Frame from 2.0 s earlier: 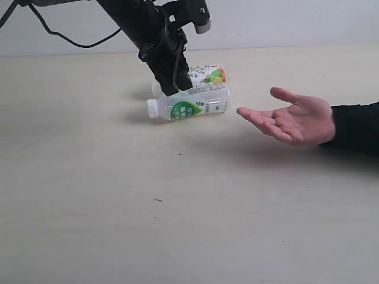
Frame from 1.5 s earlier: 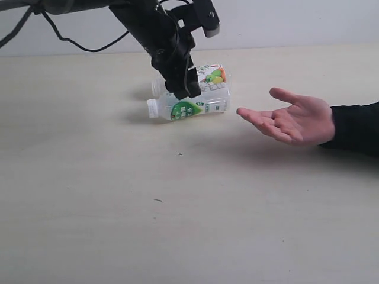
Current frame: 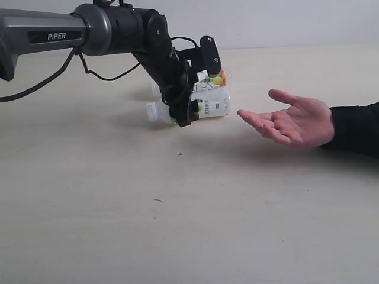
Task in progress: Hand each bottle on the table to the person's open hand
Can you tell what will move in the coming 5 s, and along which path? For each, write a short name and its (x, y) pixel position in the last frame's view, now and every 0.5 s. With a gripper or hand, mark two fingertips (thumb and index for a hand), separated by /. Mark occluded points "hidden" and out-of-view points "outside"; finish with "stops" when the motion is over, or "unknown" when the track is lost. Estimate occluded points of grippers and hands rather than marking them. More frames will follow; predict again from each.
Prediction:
clear bottle with green and white label: (190, 106) (191, 112) (192, 114) (191, 118) (198, 95) (193, 75) (197, 85) (230, 101) (264, 117) (291, 130) (292, 128)
person's hand: (270, 92)/(239, 112) (270, 93)/(239, 112) (270, 93)/(238, 113) (270, 94)/(238, 113) (269, 95)/(239, 113) (269, 95)/(239, 113) (269, 95)/(239, 113) (274, 97)/(239, 120) (278, 100)/(239, 126) (283, 102)/(239, 132) (289, 102)/(241, 132)
robot's left gripper: (200, 97)/(204, 125) (197, 104)/(200, 133) (193, 108)/(194, 138) (194, 114)/(194, 141) (198, 93)/(202, 121) (191, 75)/(197, 105) (197, 81)/(196, 114) (243, 74)/(219, 109) (301, 108)/(264, 134) (317, 110)/(279, 131) (315, 119)/(277, 138)

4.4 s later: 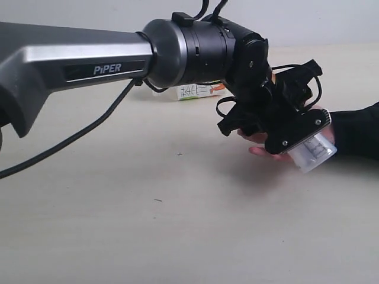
clear bottle with green and white label: (290, 130) (292, 128) (294, 127) (307, 107) (338, 60) (368, 13) hidden hidden hidden hidden hidden
person's hand: (281, 102)/(239, 131) (288, 102)/(241, 132) (294, 103)/(243, 133) (307, 87)/(259, 115) (329, 48)/(296, 70) (351, 9)/(333, 24) outside outside outside outside outside
robot's left gripper: (314, 114)/(276, 135) (315, 119)/(277, 138) (317, 116)/(278, 138) (321, 112)/(274, 137) (325, 88)/(276, 120) (301, 20)/(280, 74) (212, 54)/(213, 55) (185, 65)/(186, 65) (122, 125)/(122, 126) (100, 166)/(100, 167) outside

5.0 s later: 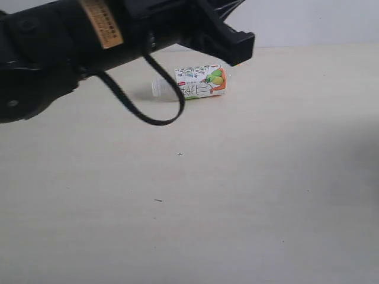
person's hand: outside (335, 34)/(314, 61) (275, 82)/(235, 112) (269, 92)/(234, 117) (264, 94)/(231, 119) (263, 95)/(229, 120) (262, 96)/(229, 121) stops
robot's left gripper: outside (273, 8)/(274, 9) (213, 5)/(213, 6) (170, 26)/(171, 26) (198, 70)/(198, 70) (206, 45)/(205, 75) (197, 44)/(197, 76) (193, 45)/(195, 77) (191, 54)/(191, 92) (194, 59)/(193, 97) (192, 69)/(190, 106)

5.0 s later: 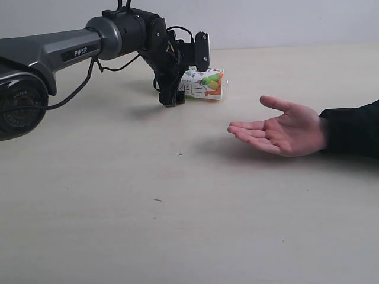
bottle with colourful fruit label: (194, 82) (193, 74) (192, 66) (204, 69) (234, 90) (264, 112) (282, 127) (282, 133) (285, 131) (302, 127) (319, 124)
person's hand: (261, 99)/(230, 124) (261, 99)/(230, 123) (261, 100)/(230, 123) (262, 100)/(231, 122) (264, 100)/(231, 121) (266, 100)/(232, 119) (269, 101)/(235, 121) (274, 104)/(238, 126) (283, 102)/(240, 128) (294, 93)/(251, 121) (304, 84)/(262, 114)
robot's left gripper: (192, 69)/(190, 106) (191, 76)/(189, 104) (189, 75)/(188, 103) (183, 53)/(187, 83) (227, 67)/(214, 100) (273, 82)/(244, 112) (289, 106)/(258, 131) (289, 108)/(258, 134) (287, 104)/(251, 132) (290, 68)/(253, 104) (225, 6)/(219, 58)

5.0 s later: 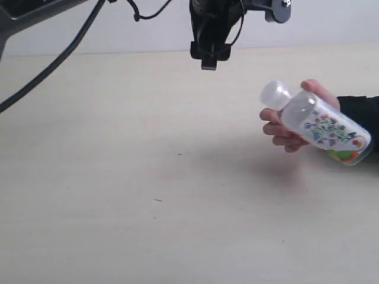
bottle with colourful fruit label: (319, 124) (377, 106) hidden hidden hidden hidden hidden hidden hidden hidden hidden
person's hand: (304, 84)/(262, 114) (377, 58)/(333, 60) outside outside outside outside outside outside outside outside outside
robot's left gripper: (225, 6)/(219, 58) outside outside outside outside outside outside stops

